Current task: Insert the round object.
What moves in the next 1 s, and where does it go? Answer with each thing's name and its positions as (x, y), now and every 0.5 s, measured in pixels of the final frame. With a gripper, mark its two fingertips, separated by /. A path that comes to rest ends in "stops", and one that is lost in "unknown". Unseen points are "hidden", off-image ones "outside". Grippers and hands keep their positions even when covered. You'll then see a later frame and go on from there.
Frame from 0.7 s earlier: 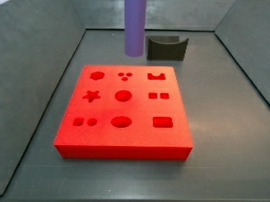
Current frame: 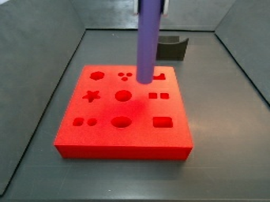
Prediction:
purple cylinder: (148, 35) (132, 52) (122, 66)
robot gripper: (136, 14)/(165, 15) (120, 33)/(145, 34) (109, 49)/(134, 51)

